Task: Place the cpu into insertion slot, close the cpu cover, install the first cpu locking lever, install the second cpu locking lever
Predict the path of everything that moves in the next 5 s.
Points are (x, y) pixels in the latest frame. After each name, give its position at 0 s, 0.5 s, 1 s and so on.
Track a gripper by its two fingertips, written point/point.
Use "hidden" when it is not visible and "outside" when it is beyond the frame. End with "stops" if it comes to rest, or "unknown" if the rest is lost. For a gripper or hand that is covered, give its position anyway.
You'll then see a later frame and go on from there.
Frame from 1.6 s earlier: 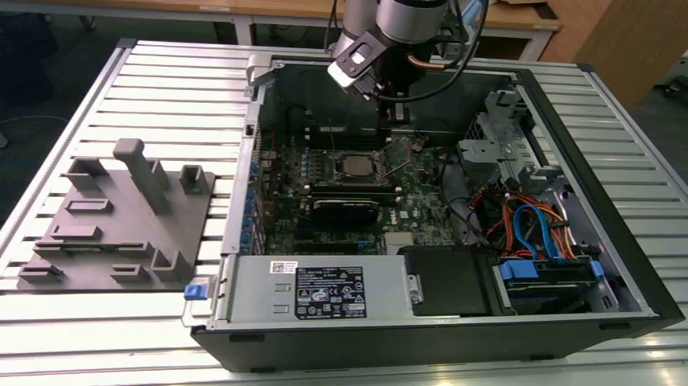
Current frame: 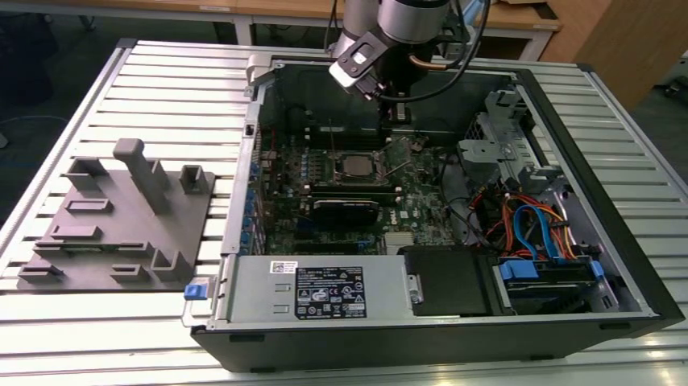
gripper: (381, 142)/(381, 142) (383, 142)/(383, 142) (385, 142)/(385, 142) (385, 142)/(385, 142) (385, 142)/(385, 142) (385, 142)/(385, 142) (390, 143)/(390, 143) (398, 143)/(398, 143) (404, 144)/(404, 144) (411, 145)/(411, 145) (416, 147)/(416, 147)

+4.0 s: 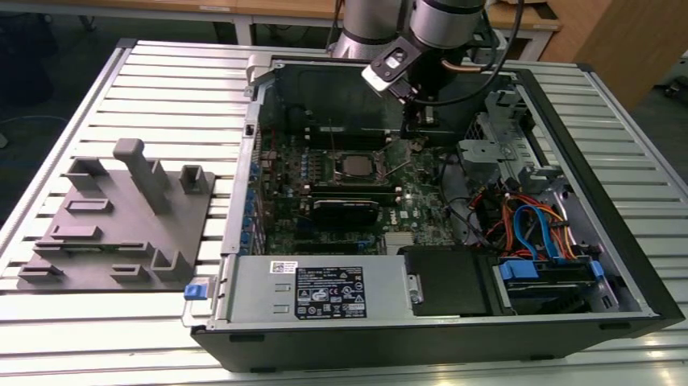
gripper: (404, 144)/(404, 144) (411, 145)/(411, 145) (416, 147)/(416, 147) (416, 150)/(416, 150) (415, 152)/(415, 152) (415, 154)/(415, 154) (411, 155)/(411, 154) stops

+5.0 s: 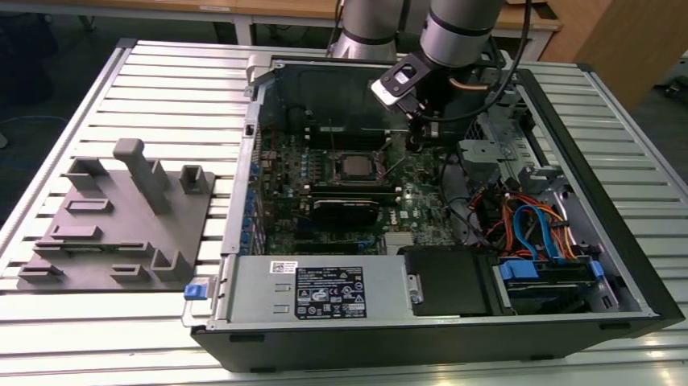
gripper: (408, 154)/(408, 154) (407, 154)/(407, 154) (407, 154)/(407, 154) (406, 154)/(406, 154) (404, 155)/(404, 154) (403, 155)/(403, 154) (402, 155)/(402, 154) (398, 155)/(398, 154) stops

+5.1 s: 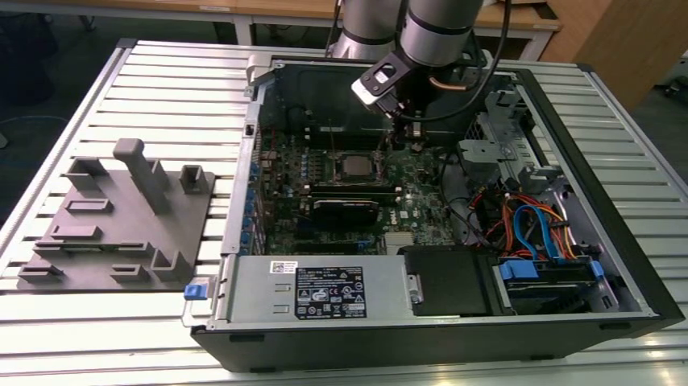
metal cpu socket cover: (382, 150) (380, 150) (378, 150) (368, 158) (358, 165) stops
gripper: (394, 154)/(394, 154) (393, 154)/(393, 154) (390, 154)/(390, 154) (387, 154)/(387, 154) (386, 154)/(386, 154) (386, 155)/(386, 154) (385, 155)/(385, 155) stops

